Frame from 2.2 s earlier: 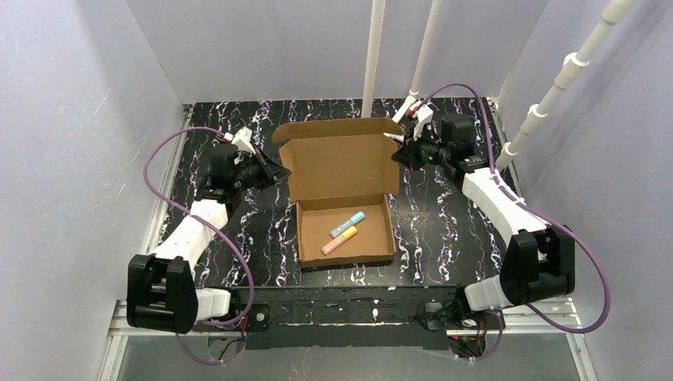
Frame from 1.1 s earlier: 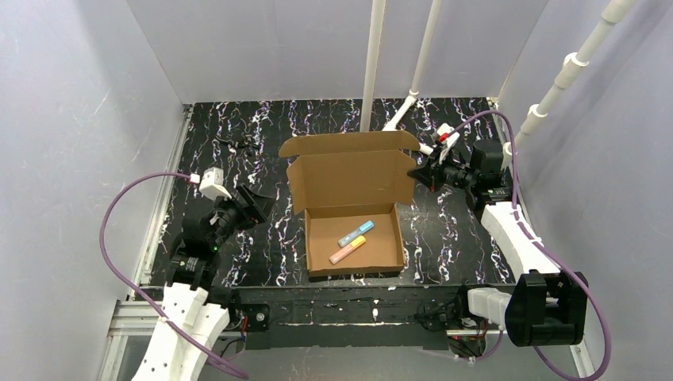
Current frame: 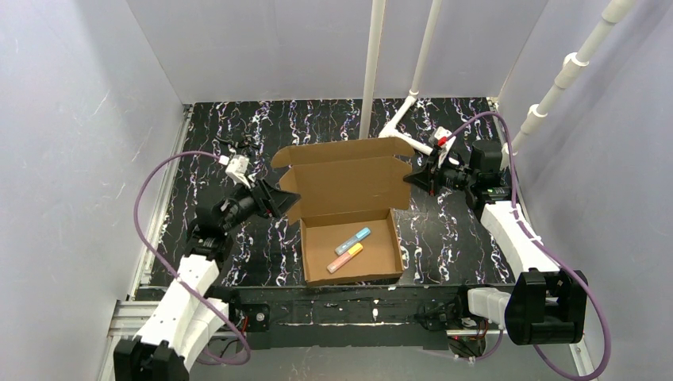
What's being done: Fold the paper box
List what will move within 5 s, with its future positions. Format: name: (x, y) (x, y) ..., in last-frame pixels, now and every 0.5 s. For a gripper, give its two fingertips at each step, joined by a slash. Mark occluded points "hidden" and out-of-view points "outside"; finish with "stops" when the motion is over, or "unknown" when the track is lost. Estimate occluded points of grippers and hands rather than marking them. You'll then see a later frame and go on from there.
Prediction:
robot's left gripper: (286, 192)/(300, 194) (263, 199)/(270, 196) (299, 193)/(303, 192) (299, 195)/(307, 193) (298, 198)/(311, 196) (295, 191)/(308, 192) (285, 189)/(294, 189) (295, 190)/(298, 189) (296, 190)/(297, 190) (294, 192)/(296, 193) (283, 190)/(287, 189)
robot's right gripper: (404, 176)/(404, 176) (406, 175)/(406, 175) (405, 175)/(405, 175) (406, 174)/(406, 174) (403, 176)/(403, 176) (402, 177)/(402, 177) (409, 170)/(409, 170) (400, 193)/(402, 185) (404, 207)/(406, 186) (424, 185)/(429, 177) (413, 172)/(417, 170)

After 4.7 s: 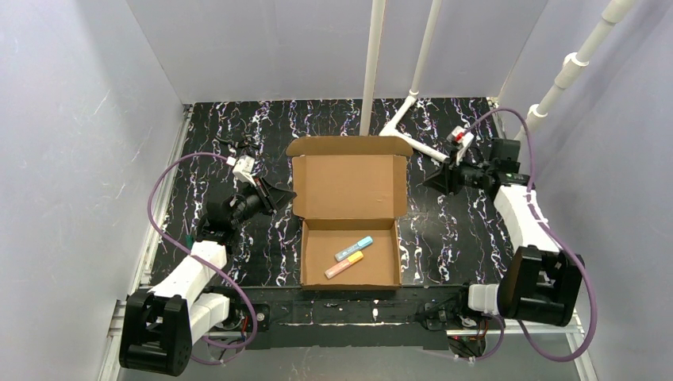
brown cardboard box: (349, 212) (349, 212) (349, 212) (354, 218) (354, 234) (353, 246) (353, 248) (353, 249) (353, 249) (359, 245) (361, 235)
blue highlighter: (353, 249) (353, 249) (353, 249) (359, 255) (359, 257) (357, 259) (357, 260) (357, 261) (357, 261) (365, 262) (369, 259)
orange and pink highlighter: (344, 265) (344, 265) (344, 265) (351, 272) (350, 274) (348, 277) (348, 278) (349, 279) (349, 279) (358, 281) (362, 277)
robot's left gripper: (294, 193)/(296, 193) (273, 188)/(277, 186) (297, 193)/(301, 190) (307, 192)/(312, 190) (304, 198)/(309, 197) (304, 213)/(309, 211) (304, 215)/(309, 213) (306, 215)/(311, 214) (308, 213)/(313, 211) (305, 209)/(312, 208) (291, 195)/(299, 193)
robot's right gripper: (423, 181)/(427, 177) (411, 170)/(415, 168) (394, 175)/(400, 171) (391, 182)/(396, 176) (397, 196)/(402, 182) (412, 211)/(420, 187) (435, 183)/(446, 149) (393, 198)/(388, 162) (373, 208)/(370, 199) (368, 198)/(368, 198) (378, 163)/(378, 163)

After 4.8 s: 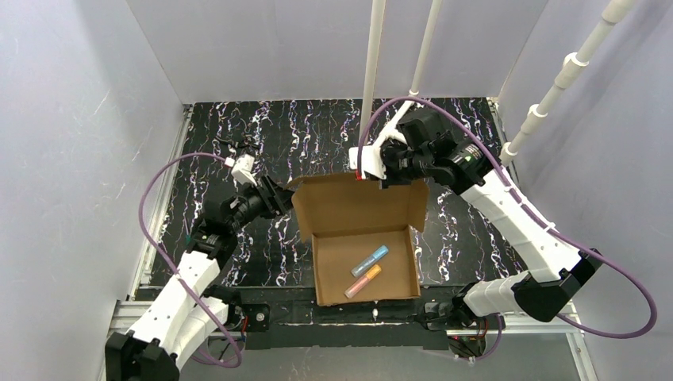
brown cardboard box: (362, 238) (361, 228) (360, 217) (360, 211) (360, 213) (360, 215) (360, 221) (361, 227) (362, 227) (360, 224) (359, 221)
blue highlighter: (370, 261) (367, 254) (365, 246) (363, 242) (363, 244) (364, 244) (367, 246) (369, 245) (368, 240) stops
orange and pink highlighter: (363, 281) (360, 270) (357, 258) (356, 251) (357, 253) (358, 254) (362, 257) (364, 256) (362, 250) stops
robot's left gripper: (293, 197)/(303, 195) (297, 197)/(305, 194) (292, 196)/(298, 196) (292, 195)/(296, 194) (308, 190)/(311, 189) (312, 200)/(315, 198) (307, 206)/(310, 204) (301, 212)/(304, 210) (289, 211)/(297, 209) (287, 207)/(298, 211) (271, 186)/(292, 202)
robot's right gripper: (376, 173)/(376, 173) (381, 158)/(381, 158) (382, 165)/(382, 165) (382, 166)/(382, 166) (381, 169)/(381, 169) (380, 171)/(380, 171) (381, 182)/(381, 182) (381, 190)/(381, 190) (381, 195)/(381, 195) (378, 188)/(378, 188) (377, 186)/(377, 186)

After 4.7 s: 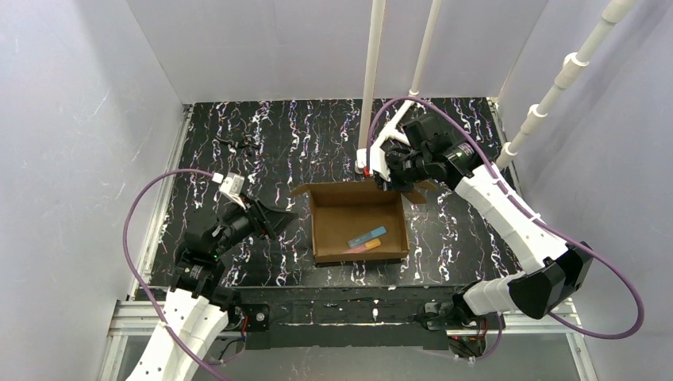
brown cardboard box: (360, 222) (359, 220) (359, 218) (359, 217) (360, 216) (358, 212) (354, 207) (353, 205) stops
blue highlighter: (367, 237) (366, 236) (365, 235) (365, 234) (365, 232) (363, 229) stops
orange and pink highlighter: (362, 247) (361, 246) (360, 245) (360, 244) (360, 243) (360, 240) stops
robot's left gripper: (286, 208)/(297, 212) (273, 167)/(293, 192) (316, 162)/(323, 191) (325, 180)/(327, 188) (325, 185)/(325, 186) (322, 184)/(322, 184) (320, 179)/(320, 180) (320, 178)/(320, 178) (320, 177)/(320, 178) (320, 173)/(320, 174) (319, 172)/(319, 173)
robot's right gripper: (378, 187)/(378, 187) (377, 186)/(377, 186) (376, 184)/(376, 184) (375, 183)/(375, 183) (400, 168)/(406, 142) (438, 171)/(441, 170) (410, 186)/(429, 173) (395, 195)/(407, 173) (397, 177)/(404, 168) (397, 172)/(397, 172) (392, 180)/(398, 175)

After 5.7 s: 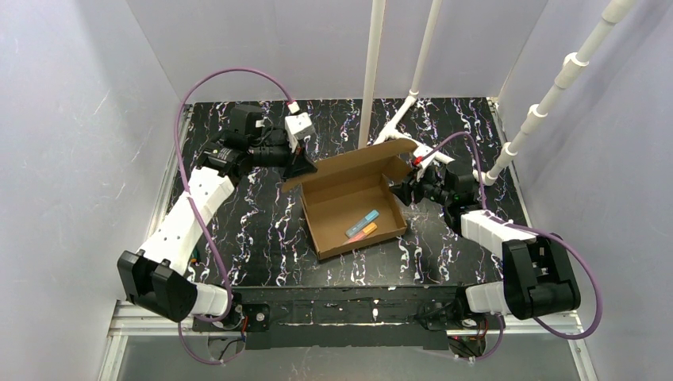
brown cardboard box: (350, 199) (350, 196) (350, 194) (349, 193) (348, 191) (346, 192) (345, 195) (345, 198) (343, 202) (341, 207) (340, 213)
blue highlighter: (363, 223) (363, 222) (363, 222) (363, 221) (363, 221) (361, 223) (359, 225) (359, 229) (354, 223) (350, 222) (346, 223)
orange and pink highlighter: (361, 234) (361, 233) (362, 233) (362, 232) (362, 231) (360, 233) (357, 235) (357, 239) (352, 234) (347, 232) (343, 233)
robot's left gripper: (317, 168)/(317, 169) (316, 161)/(316, 162) (315, 160)/(316, 161) (315, 159)/(315, 160) (315, 158)/(315, 159) (314, 159)/(315, 160) (313, 163)/(313, 164) (312, 165)/(312, 166) (309, 177)/(310, 178) (306, 184)/(307, 185) (305, 200)/(305, 202)
robot's right gripper: (390, 186)/(400, 175) (388, 185)/(397, 176) (394, 175)/(394, 175) (391, 173)/(391, 173) (388, 172)/(388, 172) (389, 177)/(389, 177) (388, 181)/(388, 181) (384, 187)/(384, 186) (382, 209)/(383, 207) (394, 218)/(395, 214) (427, 222)/(429, 215)

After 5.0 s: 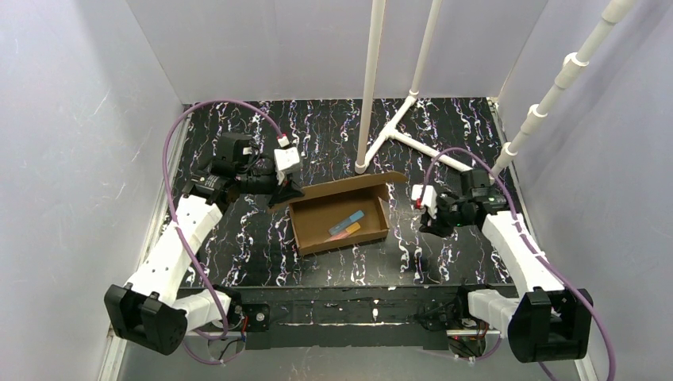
brown cardboard box: (340, 213) (338, 215) (338, 216) (339, 220) (338, 222) (337, 222) (341, 221) (345, 220) (350, 220) (360, 220) (366, 221)
robot's left gripper: (305, 193)/(305, 193) (301, 213)/(308, 236) (305, 212)/(309, 215) (303, 237)/(305, 236) (273, 218)/(298, 215) (286, 236)/(299, 227) (300, 238)/(302, 236) (298, 239)/(302, 237) (310, 241)/(310, 240) (331, 260)/(332, 260) (308, 207)/(322, 208)
robot's right gripper: (419, 229)/(421, 223) (425, 214)/(427, 205) (382, 208)/(382, 208) (375, 224)/(375, 224) (378, 252)/(369, 221) (376, 259)/(365, 229) (380, 262)/(371, 231) (379, 249)/(373, 221) (409, 198)/(409, 198) (396, 196)/(398, 193) (411, 184)/(432, 169)

